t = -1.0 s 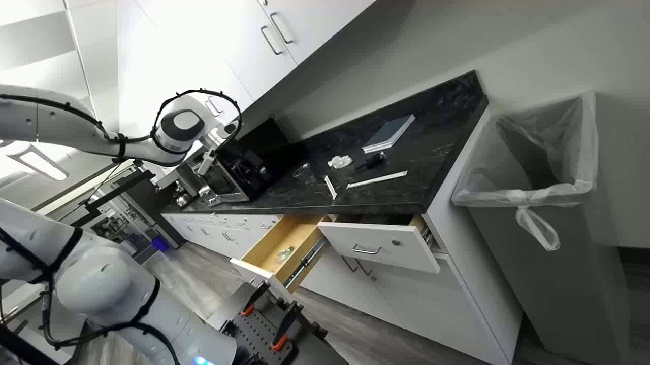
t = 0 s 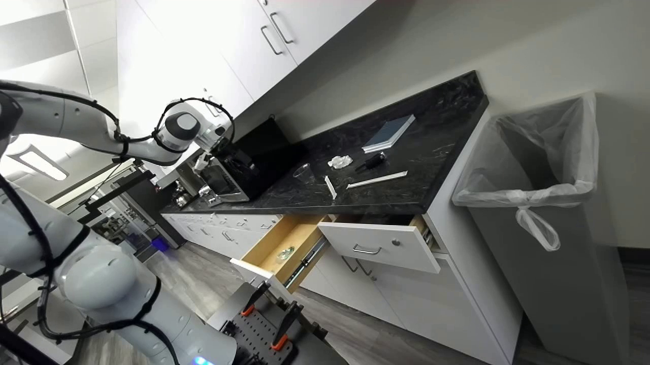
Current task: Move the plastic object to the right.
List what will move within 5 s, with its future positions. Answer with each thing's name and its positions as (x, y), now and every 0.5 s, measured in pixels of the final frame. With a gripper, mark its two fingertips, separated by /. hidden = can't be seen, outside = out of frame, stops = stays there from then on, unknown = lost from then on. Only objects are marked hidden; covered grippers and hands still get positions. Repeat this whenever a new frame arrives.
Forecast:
clear plastic cup: (306, 175) (306, 175) (306, 175) (306, 175) (306, 175) (306, 175) (306, 175) (307, 175) (312, 166) (318, 155) (328, 146)
gripper: (258, 172)/(250, 176) (279, 162)/(273, 163) (285, 162)/(279, 163) (292, 167)/(285, 166) (301, 170)/(292, 168) (305, 175)/(297, 172) (307, 176)/(304, 175) (305, 172)/(305, 172) (307, 156)/(307, 156) (321, 146)/(321, 145) (320, 149)/(320, 149)

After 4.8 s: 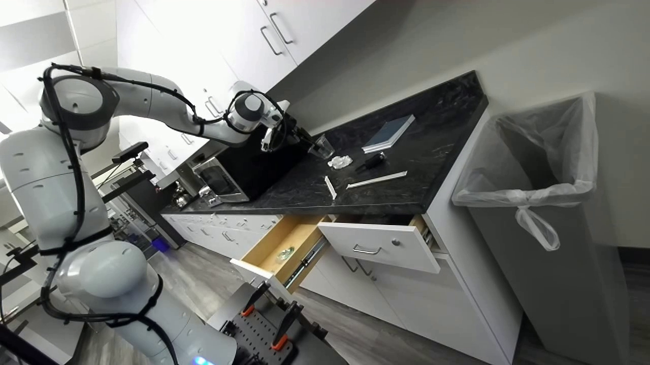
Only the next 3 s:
clear plastic cup: (322, 148) (338, 143) (370, 133) (389, 141) (401, 146) stops
gripper: (319, 148)/(319, 148) (333, 145)/(333, 144) (363, 138)/(363, 137) (385, 149)/(386, 147) (392, 152)/(394, 148) (381, 147)/(388, 131) (354, 142)/(362, 123)

